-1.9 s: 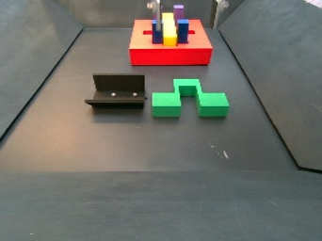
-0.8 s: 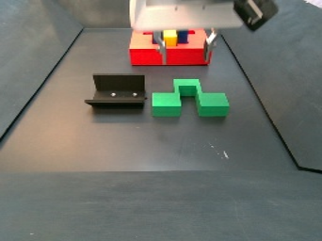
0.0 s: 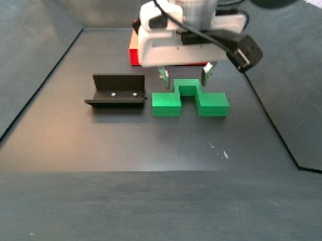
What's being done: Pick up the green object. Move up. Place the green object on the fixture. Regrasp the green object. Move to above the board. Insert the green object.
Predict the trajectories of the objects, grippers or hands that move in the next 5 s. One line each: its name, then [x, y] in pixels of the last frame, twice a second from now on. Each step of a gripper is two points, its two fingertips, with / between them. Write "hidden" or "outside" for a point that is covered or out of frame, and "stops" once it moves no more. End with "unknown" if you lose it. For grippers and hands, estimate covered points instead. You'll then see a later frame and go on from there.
green arch-shaped block: [190, 99] [191, 99] [191, 99] [191, 99] [191, 99] [192, 97] [191, 96] [192, 94] [192, 84] [185, 74] [168, 67]
gripper: [167, 87]/[200, 84] [173, 90]/[205, 88] [173, 89]/[205, 87] [173, 88]/[206, 88] [180, 89]/[195, 89] [182, 88]/[196, 88] [181, 86]/[196, 87] [179, 84]/[194, 85] [183, 70]/[199, 70] [174, 64]/[190, 64] [158, 52]/[175, 52]

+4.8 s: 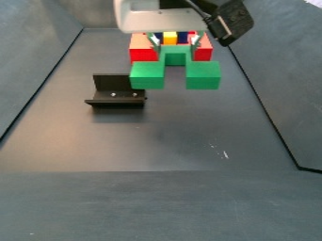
green arch-shaped block: [175, 69] [159, 65] [142, 61] [129, 57] [118, 57] [110, 67] [107, 74] [110, 78] [114, 81] stops
gripper: [165, 57]/[182, 57] [150, 46]/[168, 46] [134, 40]/[152, 41] [118, 37]/[136, 37] [111, 42]/[129, 42] [101, 50]/[118, 51] [99, 57]/[116, 57] [105, 60]/[121, 61] [102, 61]/[130, 64] [95, 54]/[132, 58] [91, 32]/[130, 34]

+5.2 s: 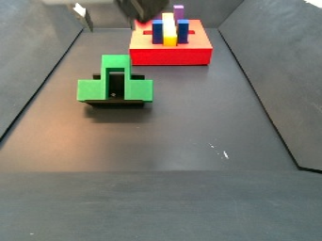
gripper: [90, 27]/[130, 26] [85, 29]/[124, 27] [69, 26]/[108, 30] [75, 22]/[113, 24] [79, 23]/[117, 24] [82, 30]/[122, 28] [87, 35]/[126, 33] [99, 39]/[137, 38] [102, 52]/[138, 51] [101, 60]/[136, 59] [97, 61]/[133, 60]

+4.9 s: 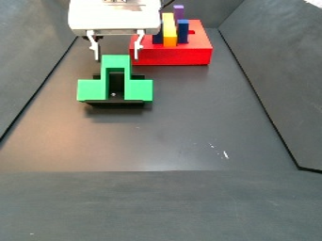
green arch-shaped block: [115, 82] [114, 82] [112, 82] [111, 80] [113, 77] [112, 63] [106, 28] hidden hidden hidden hidden
gripper: [98, 60]/[134, 60] [93, 62]/[130, 62] [100, 67]/[123, 67] [103, 66]/[119, 66] [106, 64]/[122, 64] [109, 65]/[125, 65] [98, 13]/[118, 14] outside outside outside outside

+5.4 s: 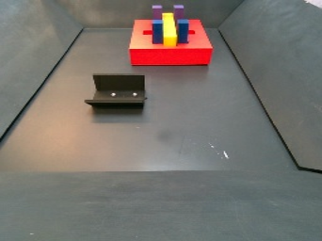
green arch-shaped block: hidden hidden hidden hidden [162, 1] [167, 5] [170, 10] [170, 15] [170, 16] [171, 19] [171, 22]
gripper: outside outside outside outside outside outside outside outside outside/[175, 0] [164, 3]/[177, 5] [164, 9]/[176, 10]

